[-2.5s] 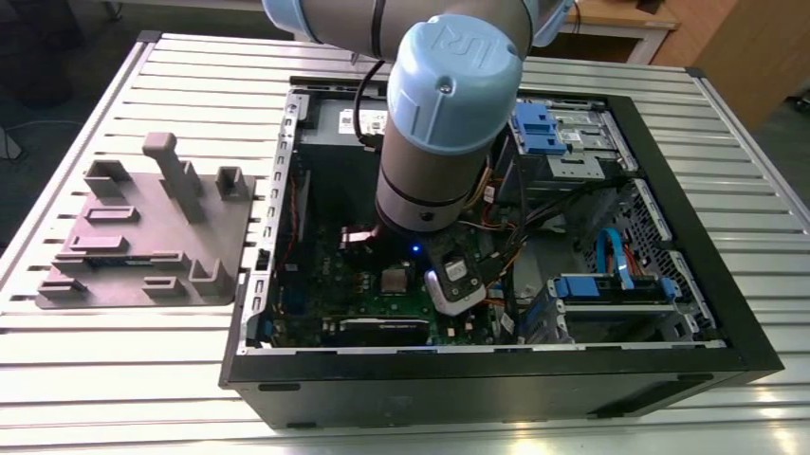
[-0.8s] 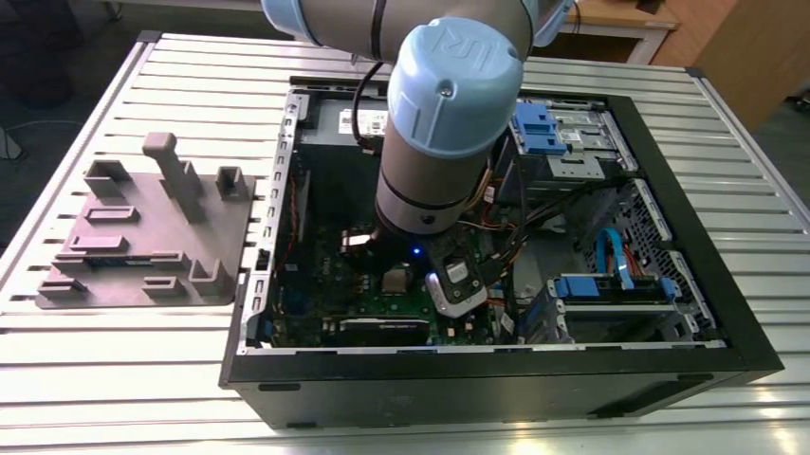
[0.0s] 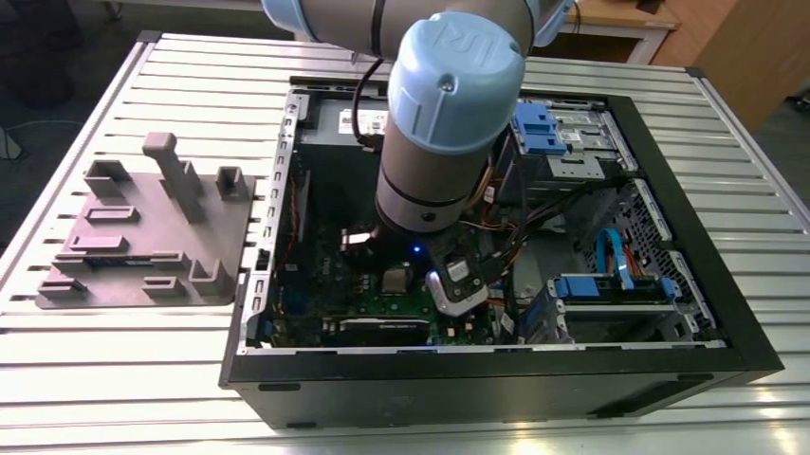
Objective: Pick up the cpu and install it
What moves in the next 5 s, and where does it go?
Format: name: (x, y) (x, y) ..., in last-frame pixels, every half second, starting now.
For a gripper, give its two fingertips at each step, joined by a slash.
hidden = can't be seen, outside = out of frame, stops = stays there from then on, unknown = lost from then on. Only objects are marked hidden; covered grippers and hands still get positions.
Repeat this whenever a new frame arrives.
gripper: (414, 283)/(383, 283) (414, 279)/(383, 279) (408, 276)/(390, 276) (401, 275)/(398, 275) (400, 275)/(399, 275) (400, 275)/(399, 275) (400, 275)/(399, 275) (400, 274)/(399, 274) (401, 265)/(400, 265) stops

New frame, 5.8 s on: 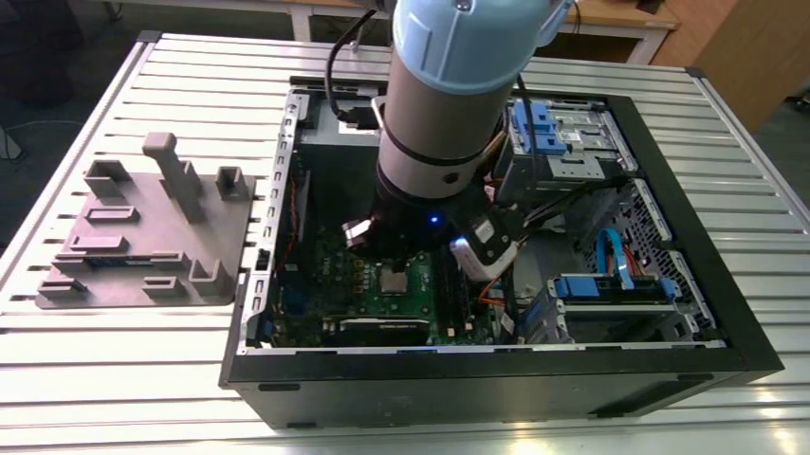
gripper: (400, 268)/(399, 268) (402, 266)/(402, 266) (411, 263)/(411, 263) (421, 259)/(420, 260) (420, 260)/(419, 260) (419, 261)/(418, 261) (418, 262)/(417, 262) (417, 252)/(416, 252) (416, 240)/(415, 241) stops

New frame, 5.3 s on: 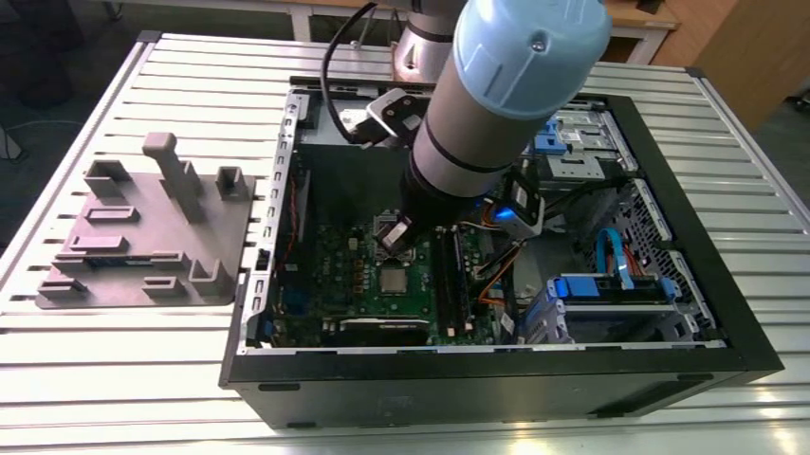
gripper: (413, 243)/(412, 244) (422, 240)/(422, 241) (429, 237)/(428, 237) (427, 235)/(426, 235) (426, 237)/(425, 237) (428, 231)/(427, 231) (430, 225)/(429, 226) stops

